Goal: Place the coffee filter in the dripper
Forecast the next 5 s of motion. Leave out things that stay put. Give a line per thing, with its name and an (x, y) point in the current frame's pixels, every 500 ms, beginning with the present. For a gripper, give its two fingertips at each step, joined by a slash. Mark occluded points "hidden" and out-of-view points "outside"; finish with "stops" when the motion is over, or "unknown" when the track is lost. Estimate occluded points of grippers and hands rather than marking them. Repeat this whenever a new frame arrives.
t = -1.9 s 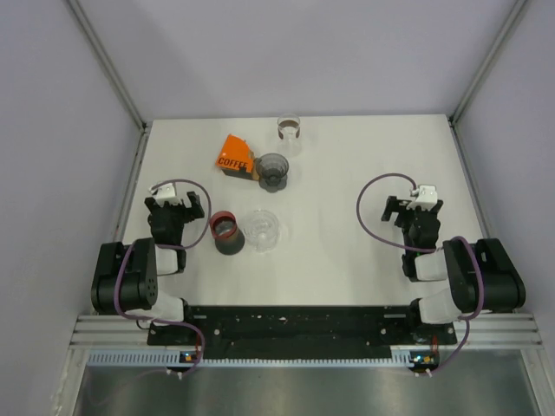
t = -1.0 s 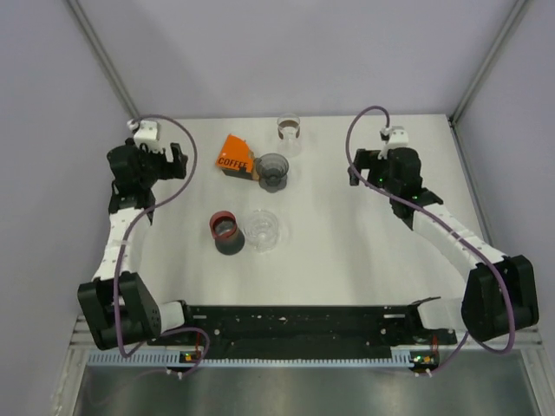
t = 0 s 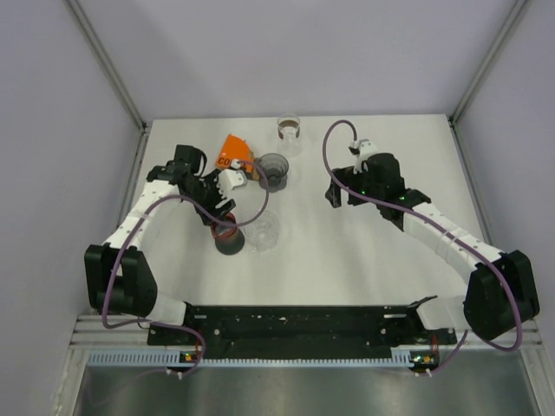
dark carafe with red rim: (227, 233) (226, 231) (228, 197) (230, 194) (232, 192) (259, 176) (297, 204) (312, 222) (309, 228) (301, 224) (298, 223)
robot's left gripper: (215, 202)/(223, 221) (220, 213)/(220, 213) (210, 188)/(210, 188) (212, 189)/(212, 189) (217, 186)/(217, 186) (205, 155)/(227, 151) (190, 151)/(214, 147) (185, 167)/(209, 163) stops
robot's right gripper: (326, 195)/(353, 188) (320, 197)/(347, 190) (257, 170)/(278, 165) (226, 178)/(246, 172) (234, 178)/(237, 177) (258, 165)/(262, 163) (303, 183)/(307, 180) (313, 210)/(315, 207) (304, 216)/(315, 201) (274, 164)/(294, 147) (277, 166)/(295, 160)

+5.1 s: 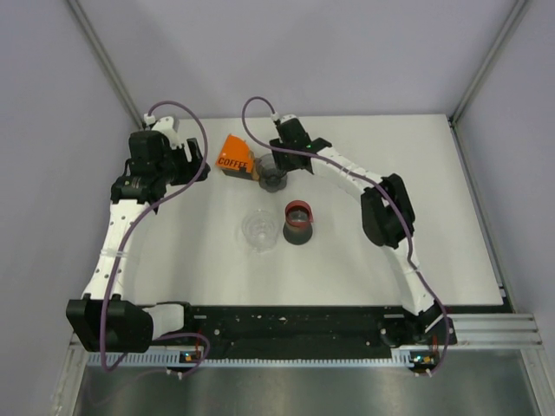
smoky grey dripper: (272, 172) (274, 170) (288, 167) (301, 179) (299, 192) (297, 201) stops
orange coffee filter box: (238, 159) (237, 159) (237, 159) (237, 159) (237, 159) (237, 159) (237, 159) (237, 159) (237, 159) (233, 162) (211, 180)
robot's left gripper: (185, 171)/(208, 167) (185, 171)/(208, 168) (186, 171)/(209, 168) (186, 171)/(209, 168) (186, 172)/(209, 169) (186, 173)/(209, 170) (186, 173)/(209, 170) (215, 153)/(237, 158) (240, 152)/(258, 163) (240, 168)/(243, 170) (205, 184)/(209, 186)
robot's right gripper: (279, 167)/(293, 163) (285, 164)/(286, 164) (302, 145)/(303, 145) (314, 175)/(315, 175) (308, 193)/(309, 193) (310, 197)/(311, 197) (301, 197)/(321, 196) (319, 172)/(350, 167) (332, 178)/(364, 173) stops

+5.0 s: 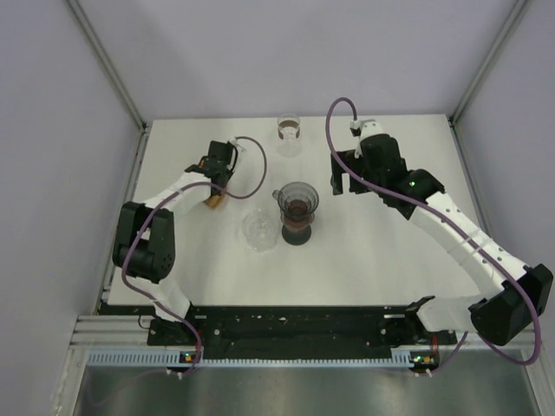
orange coffee filter box: (211, 180) (202, 188) stops
brown paper coffee filter: hidden hidden hidden hidden hidden hidden hidden (220, 175) (226, 161) (234, 155) (254, 147)
robot's left gripper: (206, 184)/(210, 186) (194, 190)/(202, 197) (214, 176)/(223, 187) (220, 176)/(224, 184) (218, 178)/(221, 184) (215, 177)/(217, 181) (215, 177)/(215, 177) (218, 156)/(218, 156) (222, 139)/(222, 139) (230, 139)/(230, 139) (234, 139)/(234, 139)
robot's right gripper: (333, 181)/(365, 174) (332, 185)/(363, 179) (331, 186)/(363, 180) (332, 188)/(363, 182) (332, 189)/(363, 182) (332, 189)/(363, 182) (332, 189)/(363, 182) (334, 188)/(365, 181) (305, 144)/(334, 140) (233, 161)/(257, 155) (266, 148)/(267, 148)

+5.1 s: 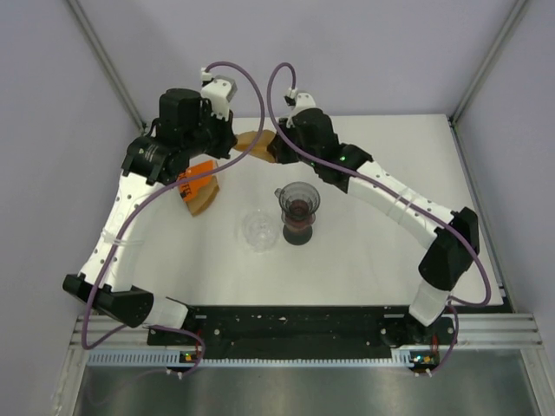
brown paper coffee filter: (258, 146) (282, 158) (297, 184) (297, 195) stops
robot's left gripper: (235, 140)/(235, 140) (245, 142)/(261, 150) (262, 161)/(277, 168) (267, 174)/(282, 178) (262, 172)/(277, 175) (267, 184)/(276, 184) (269, 189)/(277, 188) (271, 191)/(280, 191) (274, 191)/(278, 191) (274, 191)/(278, 191) (269, 188)/(279, 188)
robot's right gripper: (268, 148)/(269, 148) (292, 155)/(293, 154) (313, 189)/(313, 189) (305, 195)/(316, 191) (307, 178)/(313, 176) (297, 203)/(297, 203) (296, 209)/(297, 209) (296, 211)/(296, 211) (294, 205)/(295, 205) (295, 195)/(295, 195) (301, 181)/(302, 181)

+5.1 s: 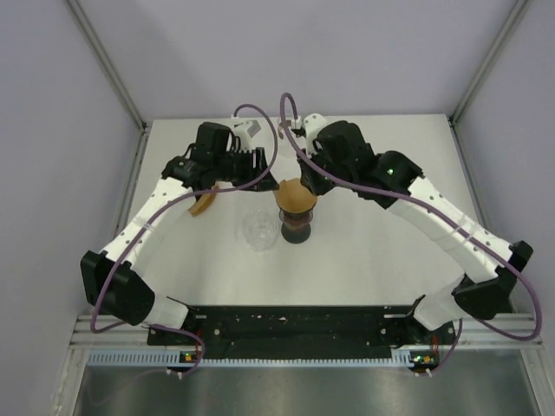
dark carafe with red rim: (296, 222) (296, 222) (296, 222) (296, 222) (303, 216) (324, 199) (332, 191) stops
smoky grey dripper: (296, 201) (296, 201) (296, 201) (296, 201) (304, 195) (327, 179) (336, 171) stops
brown paper coffee filter: (296, 196) (296, 196) (296, 196) (296, 196) (304, 190) (328, 172) (338, 164) stops
robot's left gripper: (267, 185)/(278, 186) (220, 162)/(236, 161) (219, 163)/(234, 162) (219, 163)/(234, 162) (219, 163)/(234, 162) (219, 163)/(234, 162) (219, 163)/(234, 162) (228, 147)/(244, 145) (260, 121)/(283, 117) (268, 119)/(281, 117) (278, 126)/(278, 126)
robot's right gripper: (301, 182)/(304, 179) (282, 261)/(276, 237) (293, 262)/(281, 250) (295, 255)/(283, 246) (301, 242)/(290, 232) (327, 231)/(318, 219) (346, 220)/(339, 206) (335, 228)/(327, 211) (320, 241)/(319, 211) (324, 253)/(326, 221) (323, 253)/(326, 221)

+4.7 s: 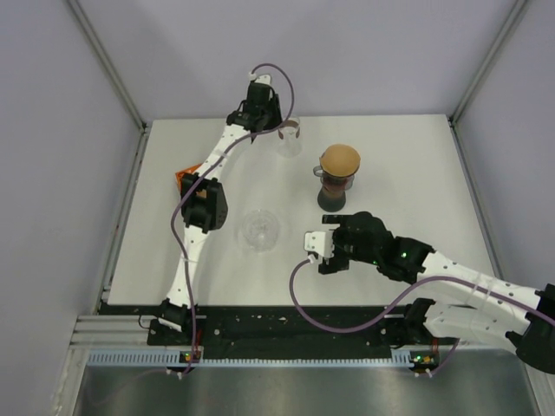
glass carafe with brown collar: (289, 135) (284, 152) (270, 158) (268, 162) (266, 168) (262, 175) (267, 182) (284, 206) (307, 255) (299, 256) (297, 252)
robot's left gripper: (272, 123)/(281, 121) (270, 138)/(270, 138) (254, 144)/(254, 144) (251, 143)/(251, 143) (252, 148)/(252, 148) (250, 152)/(253, 152) (238, 142)/(261, 143) (209, 156)/(236, 157) (229, 200)/(251, 204) (240, 214)/(257, 218) (245, 221)/(251, 223)
robot's right gripper: (324, 253)/(326, 222) (313, 240)/(321, 209) (296, 129)/(323, 121) (268, 135)/(286, 134) (267, 147)/(276, 146) (268, 150)/(270, 150) (275, 161)/(277, 161) (291, 189)/(291, 188) (307, 252)/(307, 251) (289, 242)/(289, 240) (287, 244)/(286, 230)

